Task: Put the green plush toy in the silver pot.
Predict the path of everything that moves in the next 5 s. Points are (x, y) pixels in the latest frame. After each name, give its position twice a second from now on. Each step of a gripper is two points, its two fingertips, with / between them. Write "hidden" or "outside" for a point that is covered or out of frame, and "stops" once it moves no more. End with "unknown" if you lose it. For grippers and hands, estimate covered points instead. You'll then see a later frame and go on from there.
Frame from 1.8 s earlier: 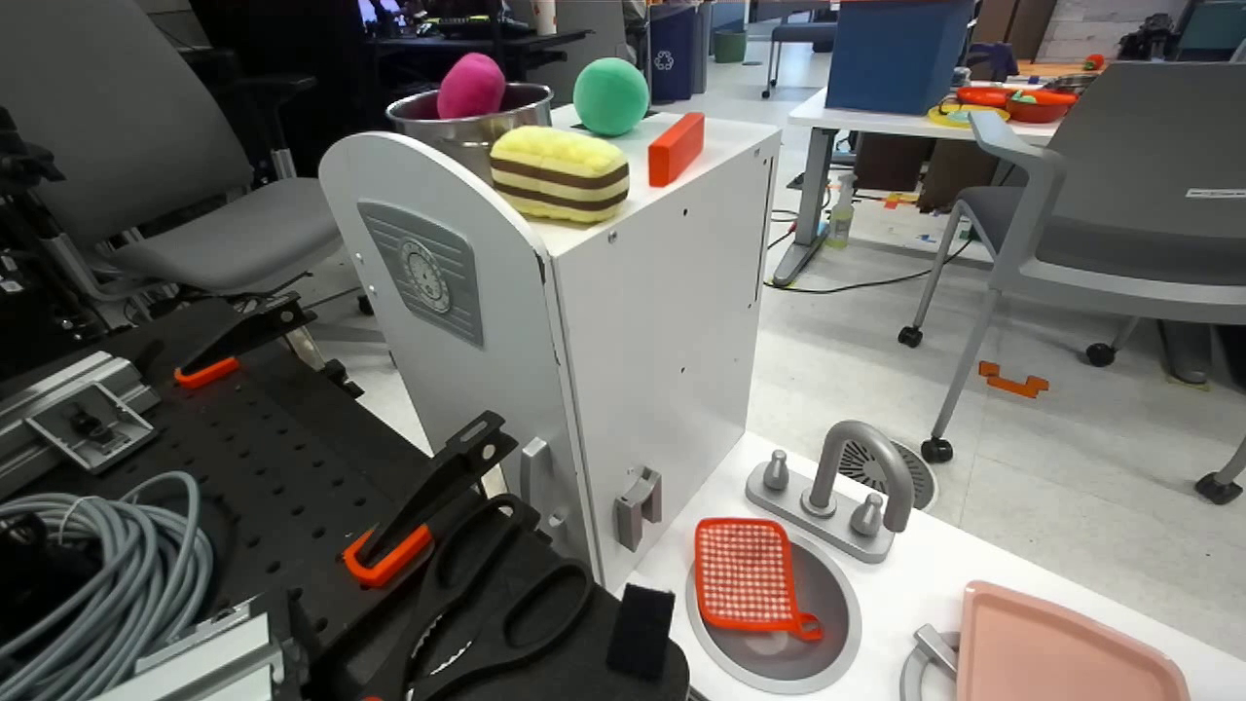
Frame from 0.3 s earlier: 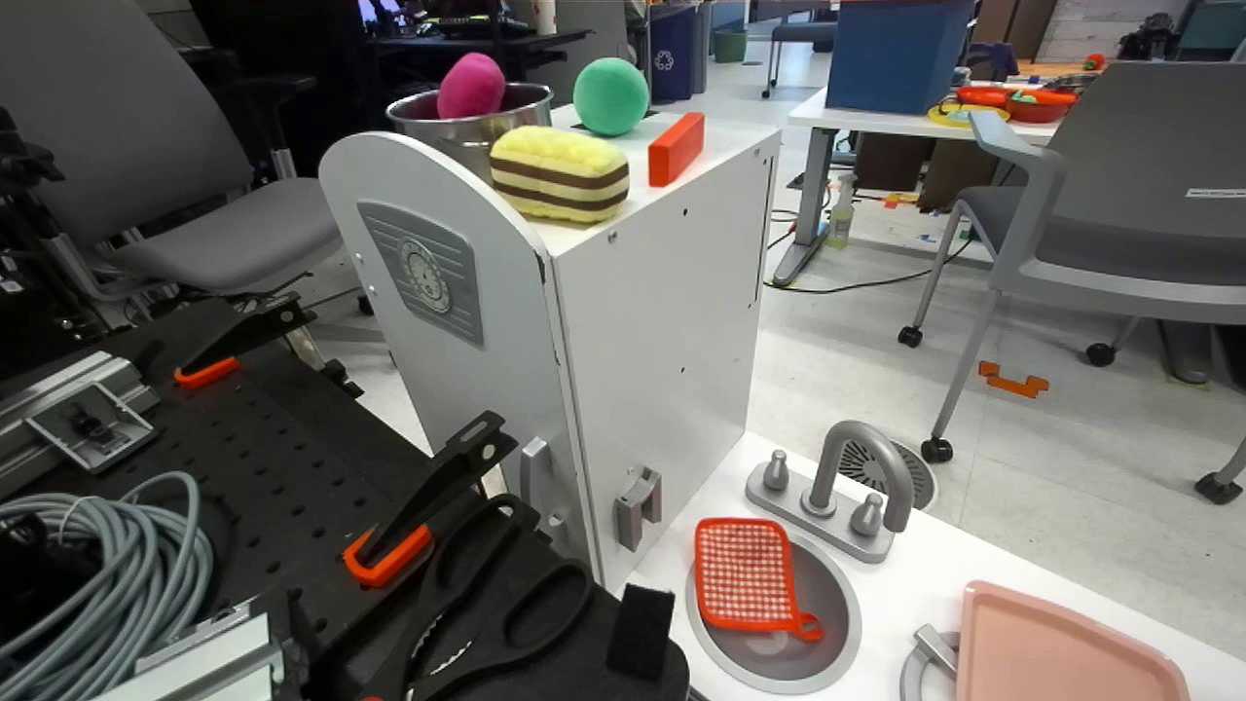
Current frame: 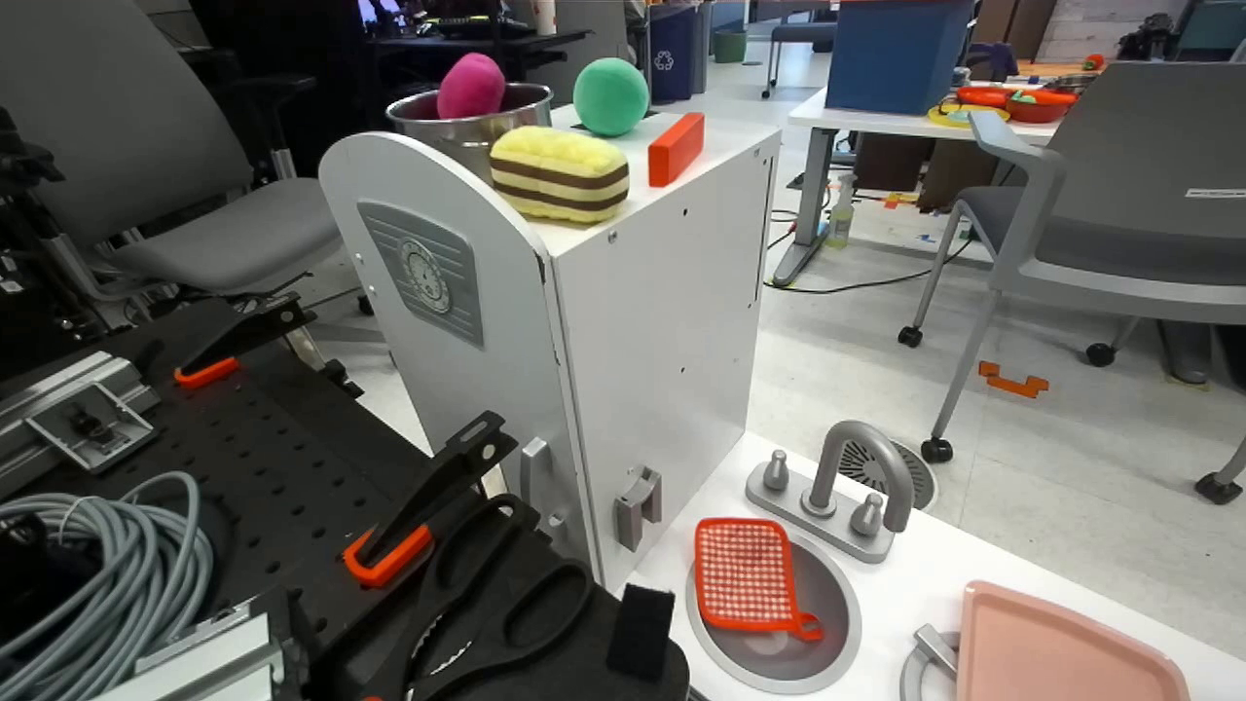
robot gripper: outside outside (491, 27)/(568, 29) (545, 39)/(627, 42) (577, 52)/(663, 53) (590, 55)/(676, 53) (589, 53)/(673, 54) (584, 63)/(665, 66) (588, 83)/(642, 91) (602, 90)/(626, 98) (604, 79)/(622, 87)

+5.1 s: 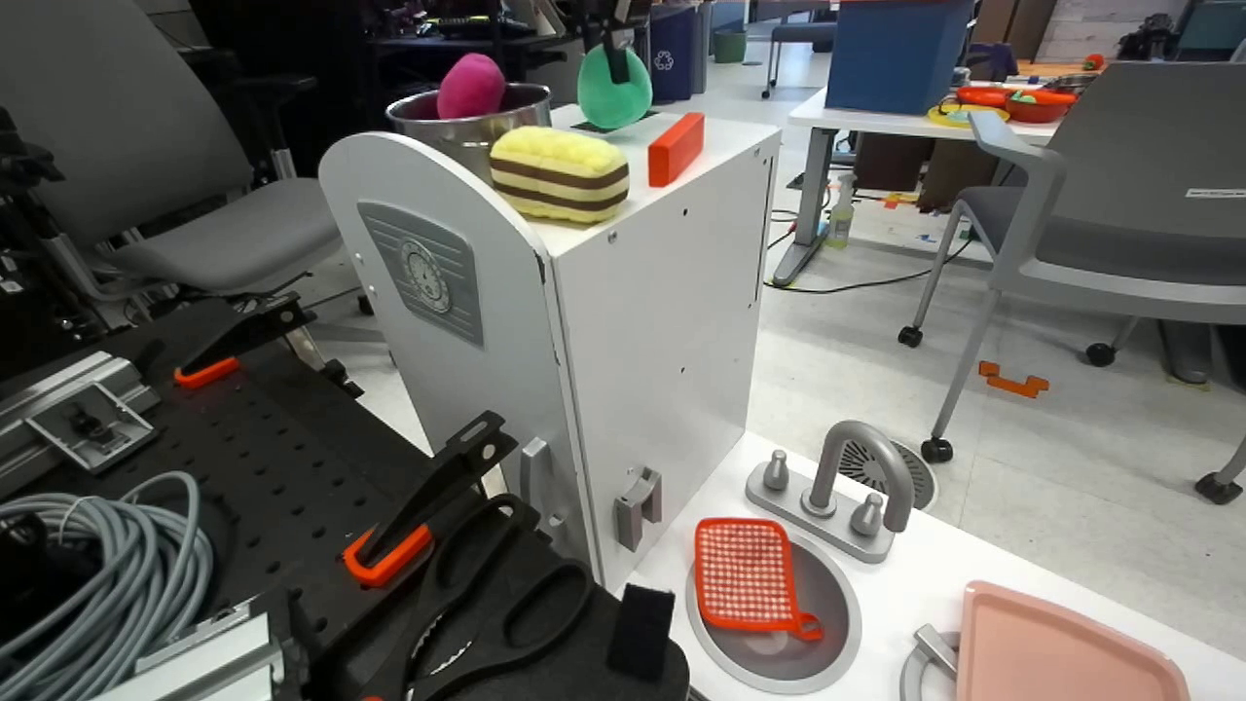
green plush ball: (613, 88) (605, 22) hidden hidden hidden hidden hidden hidden hidden hidden hidden

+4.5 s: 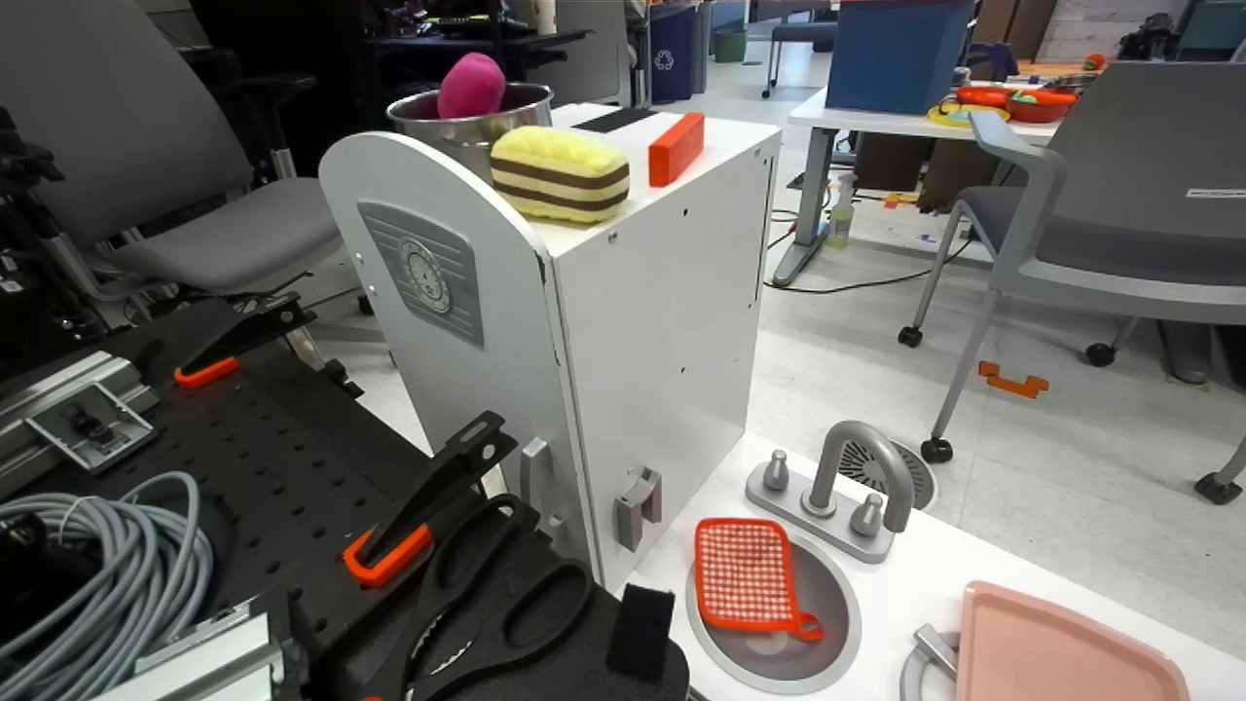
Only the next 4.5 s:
green plush ball: hidden hidden (417, 0) (446, 56) (460, 82) stops

